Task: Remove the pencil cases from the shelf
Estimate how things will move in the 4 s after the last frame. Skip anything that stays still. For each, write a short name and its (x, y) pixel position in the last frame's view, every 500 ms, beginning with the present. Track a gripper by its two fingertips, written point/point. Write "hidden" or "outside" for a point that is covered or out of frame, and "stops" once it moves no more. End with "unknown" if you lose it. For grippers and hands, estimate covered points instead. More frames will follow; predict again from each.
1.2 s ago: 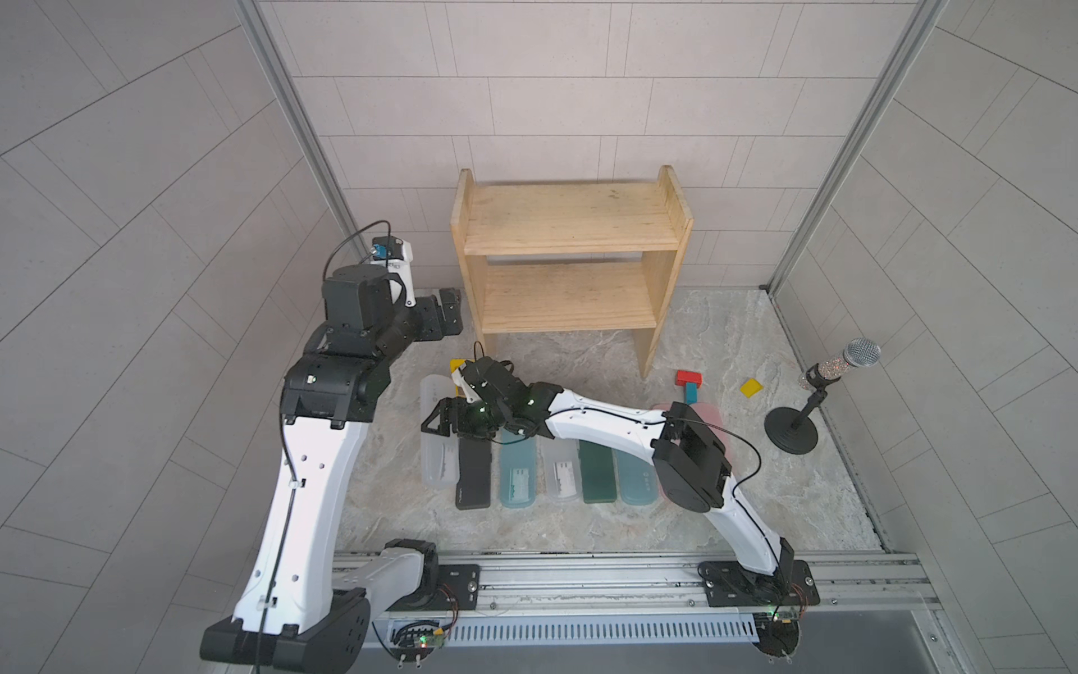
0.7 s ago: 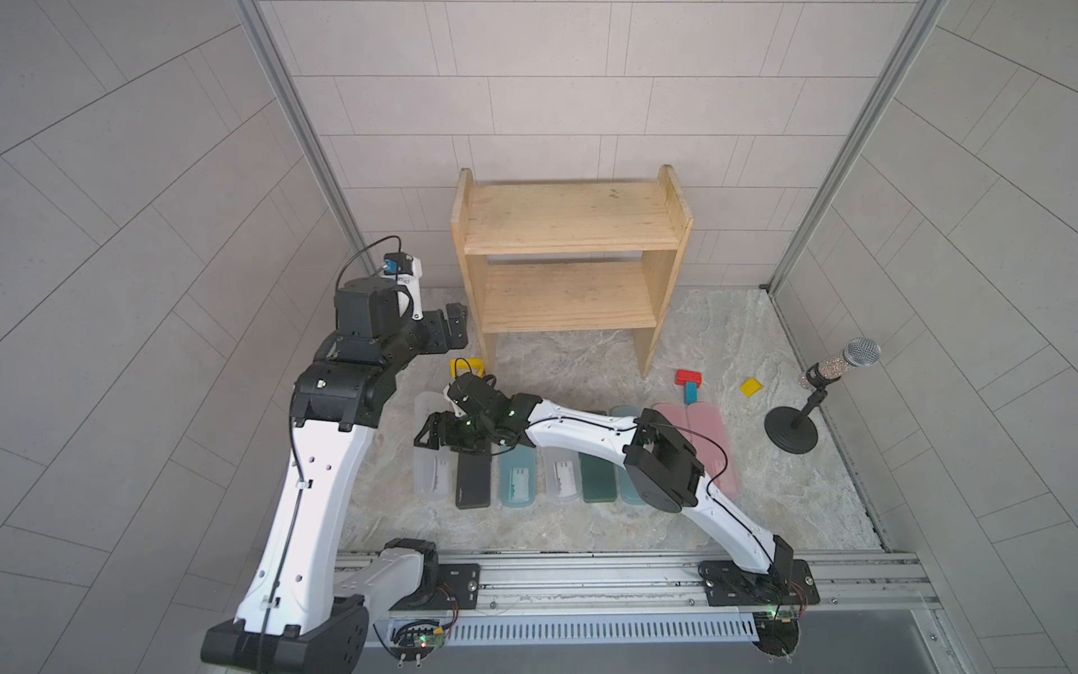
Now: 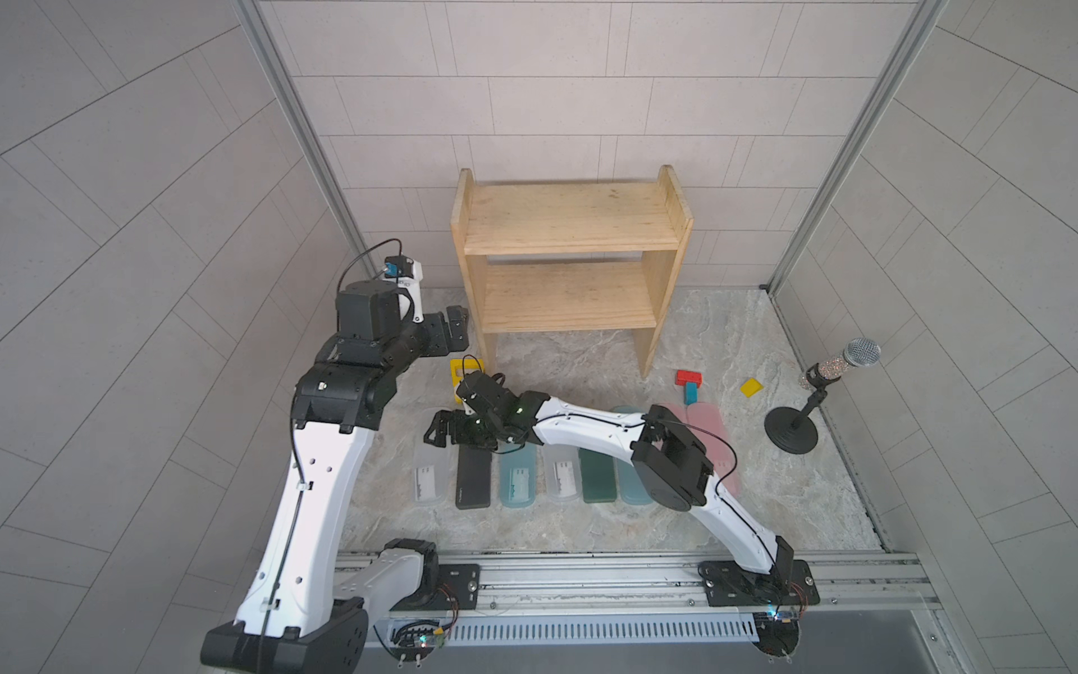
left gripper: (465, 310)/(468, 345) (450, 313)/(458, 347) (446, 357)/(458, 384) (453, 359)/(461, 386) (450, 345)/(459, 372) (443, 341)/(452, 366) (447, 354)/(453, 381) (460, 381)/(469, 406) (459, 380)/(468, 407)
right gripper: (424, 440)/(455, 443) (558, 399)/(536, 367) (728, 369)/(726, 342) (736, 367)/(737, 345) (743, 356)/(746, 336) (738, 360)/(740, 340) (726, 378)/(728, 355) (692, 417)/(693, 393) (691, 408)/(694, 388)

